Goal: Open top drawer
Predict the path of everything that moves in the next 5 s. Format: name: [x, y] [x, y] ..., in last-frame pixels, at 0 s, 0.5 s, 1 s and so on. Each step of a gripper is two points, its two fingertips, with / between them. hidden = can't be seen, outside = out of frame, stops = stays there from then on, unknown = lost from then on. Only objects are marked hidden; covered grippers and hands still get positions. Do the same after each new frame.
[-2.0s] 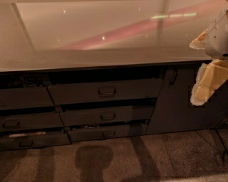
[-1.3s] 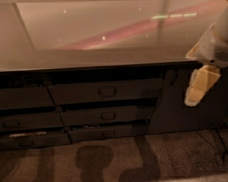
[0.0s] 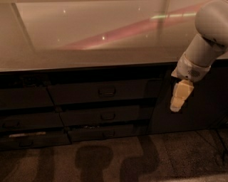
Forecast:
robot gripper with yellow fingers: [172, 75]/[173, 111] [176, 81]/[177, 123] [174, 84]/[175, 128] [173, 85]/[174, 128] [179, 83]/[178, 124] [185, 82]/[182, 121] [182, 80]/[182, 120] [179, 79]/[179, 118] [169, 76]/[170, 114] [153, 74]/[157, 114] [144, 76]/[152, 116]

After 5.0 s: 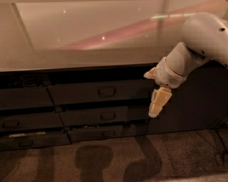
robot gripper with yellow fingers: [144, 76]/[152, 116] [144, 79]/[154, 124] [144, 86]/[156, 138] [146, 84]/[159, 136] [149, 82]/[159, 129] [153, 79]/[161, 120] [156, 76]/[162, 113] [159, 77]/[163, 112] [147, 76]/[152, 112] [135, 75]/[144, 112] [136, 75]/[145, 113]

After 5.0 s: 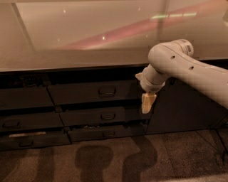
robot gripper with yellow fingers: [136, 75]/[145, 113] [136, 81]/[148, 121] [139, 81]/[151, 119] [142, 79]/[152, 115] [148, 75]/[155, 110] [154, 72]/[158, 104] [156, 71]/[159, 102] [155, 75]/[159, 106] [154, 79]/[159, 111] [153, 74]/[158, 107] [156, 73]/[160, 104]

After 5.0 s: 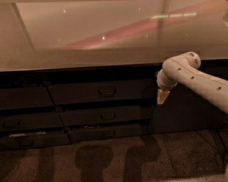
robot gripper with yellow fingers: [156, 73]/[160, 104] [155, 75]/[159, 107] [153, 76]/[159, 109] [147, 76]/[154, 107] [139, 75]/[146, 106] [135, 77]/[141, 103] [136, 81]/[138, 97] [137, 85]/[137, 90] [137, 85]/[138, 90] stops

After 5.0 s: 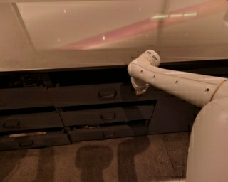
dark gray drawer: [106, 91] [106, 91] [106, 92] [106, 92] [106, 93] [106, 94] [106, 94] [106, 94] [106, 95] stops
robot gripper with yellow fingers: [138, 86]/[138, 92] [138, 87]/[138, 92] [138, 88]/[138, 93] [138, 88]/[139, 93] [138, 89]/[139, 94] [139, 90]/[140, 95] [139, 91]/[140, 96] [139, 91]/[140, 96] [139, 91]/[140, 97] [140, 93]/[141, 98] [140, 94]/[141, 100]

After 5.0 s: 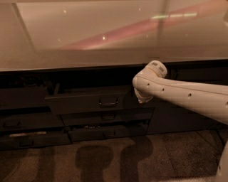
dark gray drawer: [107, 97] [106, 97] [106, 98] [106, 98] [106, 99] [106, 100] [106, 100] [106, 102] [107, 102] stops
robot gripper with yellow fingers: [140, 94]/[141, 100] [140, 94]/[141, 100] [140, 95]/[141, 101] [141, 96]/[142, 102] [141, 97]/[142, 103] [142, 98]/[142, 104] [142, 98]/[142, 104] [143, 100]/[143, 106] [143, 101]/[144, 107] [143, 102]/[144, 108] [144, 103]/[144, 109]

